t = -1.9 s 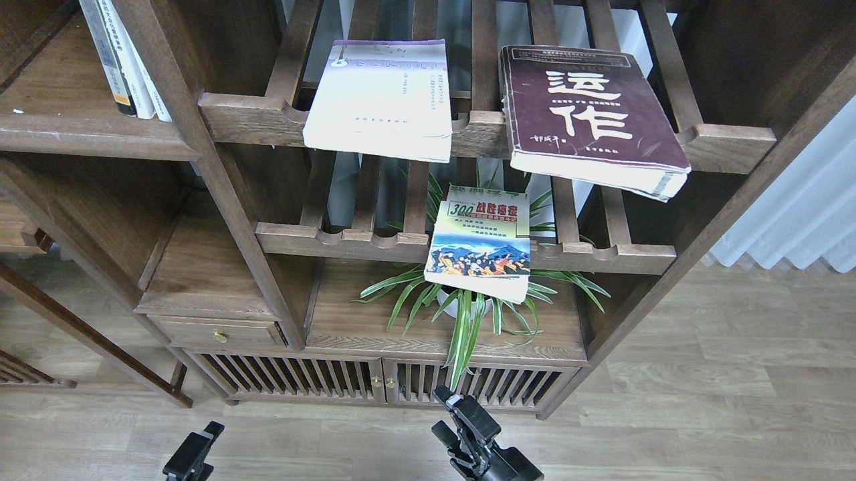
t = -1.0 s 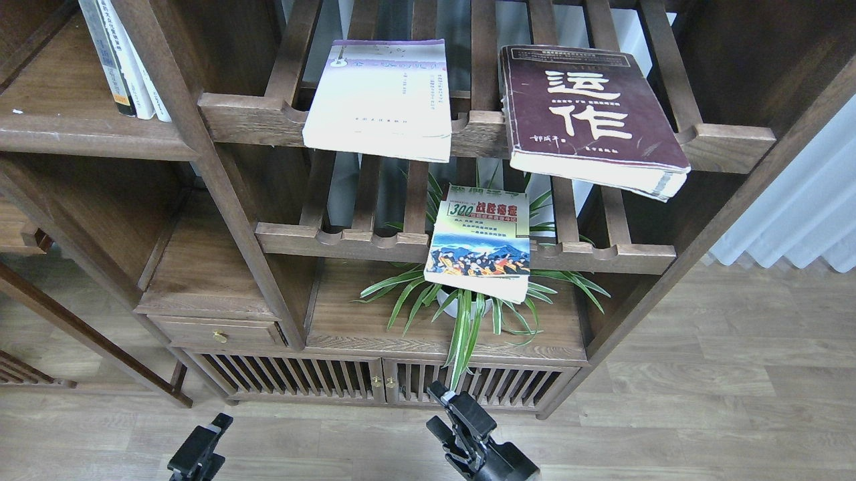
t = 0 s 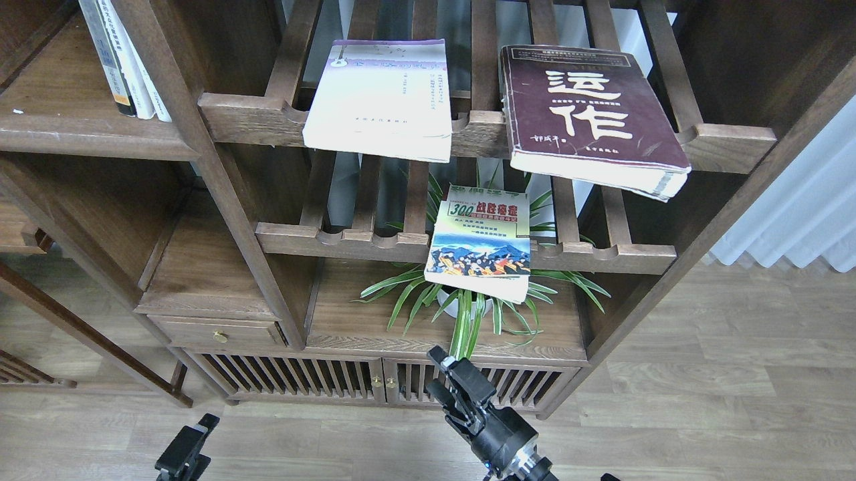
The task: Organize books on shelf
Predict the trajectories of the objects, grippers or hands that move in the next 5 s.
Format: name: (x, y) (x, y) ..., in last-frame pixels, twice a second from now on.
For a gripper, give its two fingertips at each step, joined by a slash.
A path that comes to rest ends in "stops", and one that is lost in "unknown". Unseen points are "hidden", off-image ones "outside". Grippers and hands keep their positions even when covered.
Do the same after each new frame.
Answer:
colorful paperback book with red title: (479, 243) (479, 243) (479, 243) (482, 240) (480, 245) (470, 261) (463, 304) (435, 374) (397, 421) (385, 435) (377, 447)
left gripper: (213, 417)/(207, 458) (203, 420)/(195, 462) (194, 421)/(187, 465) (189, 422)/(182, 466) (183, 421)/(176, 465) (184, 420)/(178, 464) (213, 427)/(205, 470) (234, 421)/(226, 465) (302, 413)/(298, 454) (328, 422)/(323, 458) (347, 429)/(340, 458)
right gripper: (433, 350)/(432, 386) (418, 310)/(420, 343) (428, 273)/(429, 304) (465, 246)/(465, 288) (487, 252)/(486, 291) (480, 281)/(481, 314) (473, 332)/(475, 363) (445, 385)/(451, 414) (409, 428)/(419, 457) (396, 446)/(406, 471) (388, 459)/(397, 480)

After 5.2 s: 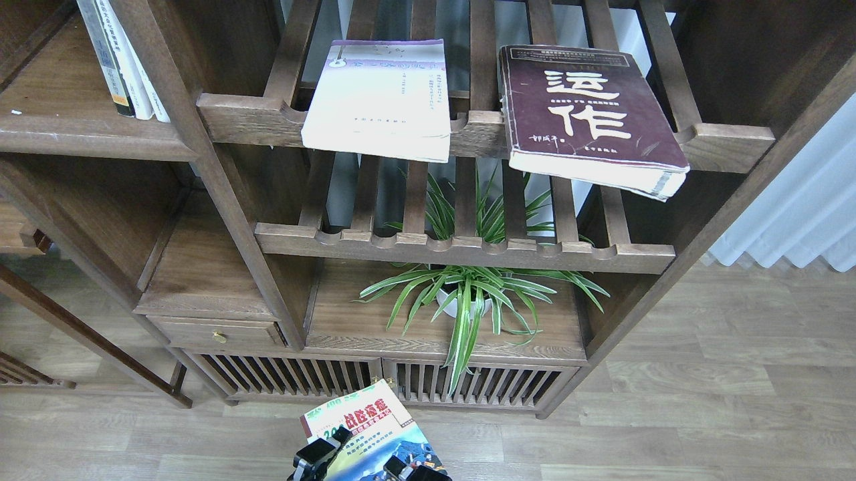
colorful paperback book with red title: (377, 449) (332, 418) (205, 363) (83, 312) (36, 233) (5, 156) (6, 83) (2, 10) (13, 4) (7, 1) hidden
left gripper: (348, 432)/(341, 454) (305, 399)/(300, 422) (176, 343)/(171, 370) (47, 299)/(43, 329) outside outside outside outside outside outside outside

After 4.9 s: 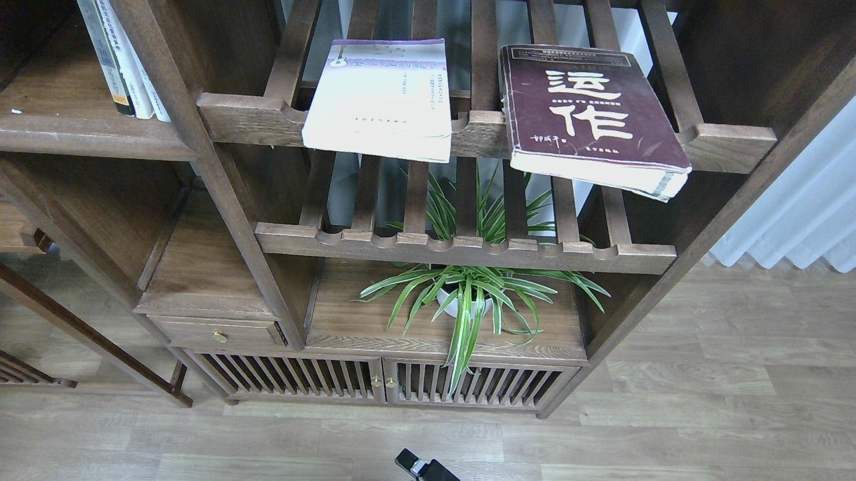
colorful paperback book with red title: hidden hidden hidden hidden (33, 8) (56, 17) (67, 17) (73, 57) (91, 59) stops
right gripper: (400, 453)/(403, 480) (401, 452)/(404, 480) (402, 451)/(404, 480) (402, 451)/(405, 480) (401, 451)/(404, 480) (401, 452)/(404, 480) (403, 450)/(407, 480) (404, 449)/(409, 480) (413, 435)/(416, 472) (438, 393)/(436, 428) (461, 343)/(452, 375)

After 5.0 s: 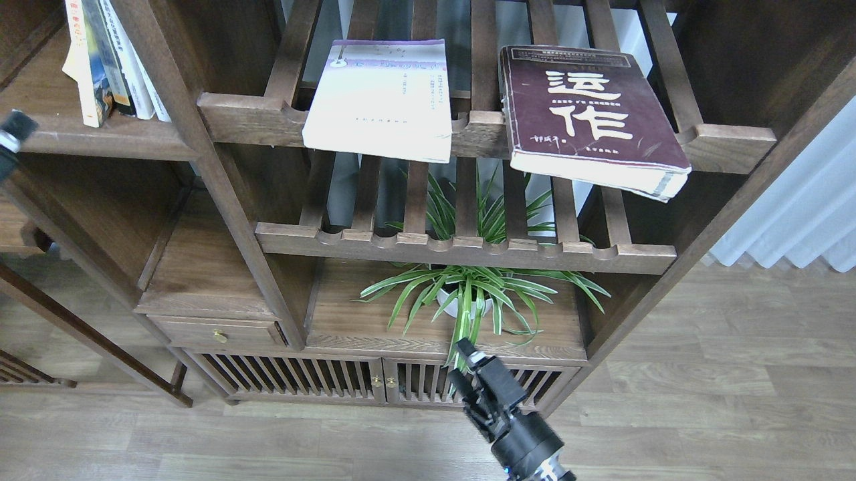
thick maroon book: (593, 118) (593, 118) (593, 118) (593, 118) (593, 118) (593, 118) (590, 116) (593, 135) (577, 248) (524, 322) (470, 368)
left gripper: (25, 118)/(13, 160) (52, 176)/(37, 218) (51, 184)/(36, 225) (49, 191)/(35, 232) (47, 194)/(34, 234) (43, 190)/(31, 230) (40, 187)/(28, 227) (46, 190)/(33, 231) (80, 212)/(67, 254) (145, 256)/(130, 296) (204, 301)/(199, 336)
right gripper: (461, 342)/(452, 374) (522, 267)/(500, 295) (555, 221)/(531, 261) (588, 174)/(563, 227) (608, 146)/(579, 205) (611, 142)/(586, 197) (597, 147)/(587, 192) (577, 201)/(576, 242) (548, 316)/(552, 353) (517, 370)/(523, 405) (465, 406)/(474, 438)

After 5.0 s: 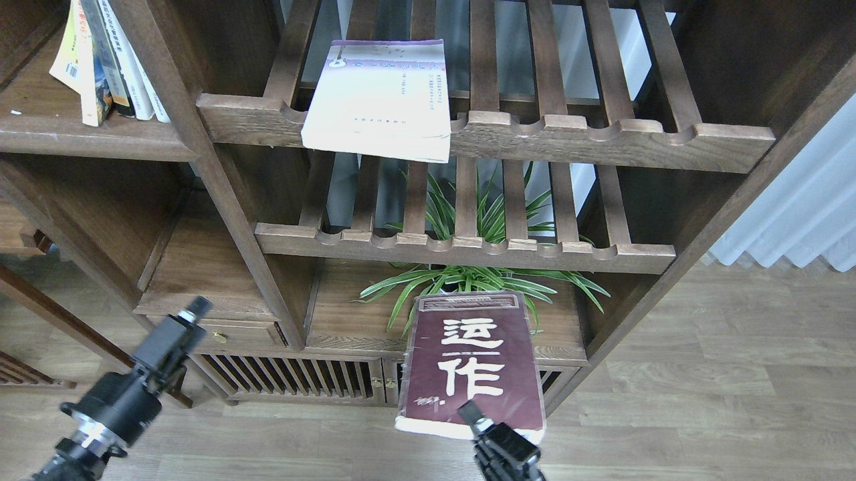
colorful paperback book with red title: (83, 60) (70, 56) (63, 52) stops
thick maroon book: (471, 367) (403, 387) (399, 390) (401, 391) (397, 398) (389, 391) (317, 356) (121, 278) (25, 181) (29, 54) (35, 21)
left gripper: (203, 301)/(198, 335) (296, 354)/(294, 389) (342, 359)/(334, 400) (358, 372)/(346, 402) (356, 387)/(347, 411) (350, 389)/(342, 413) (280, 358)/(274, 382) (136, 322)/(132, 347) outside outside outside
right gripper: (465, 406)/(475, 438) (399, 429)/(411, 461) (393, 432)/(407, 464) (394, 434)/(408, 466) (401, 448)/(407, 480) (405, 435)/(417, 475) (429, 442)/(432, 474) (436, 453)/(437, 480) stops

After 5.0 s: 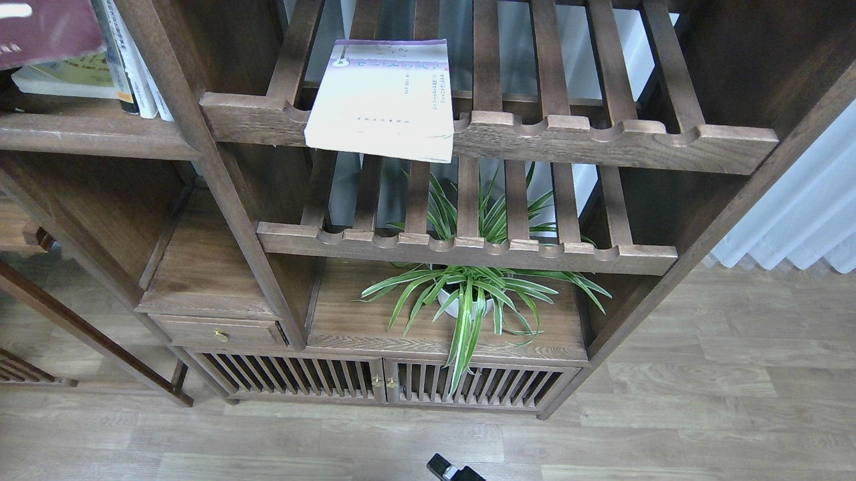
thick maroon book: (35, 20) (27, 15) (20, 11) (23, 7) (55, 7) (80, 13) (91, 33) (74, 60) stops
left gripper: outside outside outside outside outside (47, 0)/(64, 3) (74, 11)/(102, 8) outside outside outside outside
right gripper: (432, 458)/(433, 480) (428, 456)/(430, 480) (425, 454)/(427, 480) (422, 450)/(425, 480) (423, 446)/(424, 478) (423, 445)/(424, 477) (423, 444)/(425, 476) (424, 431)/(425, 463) (439, 383)/(435, 412) (410, 325)/(411, 355) (382, 267)/(387, 297)

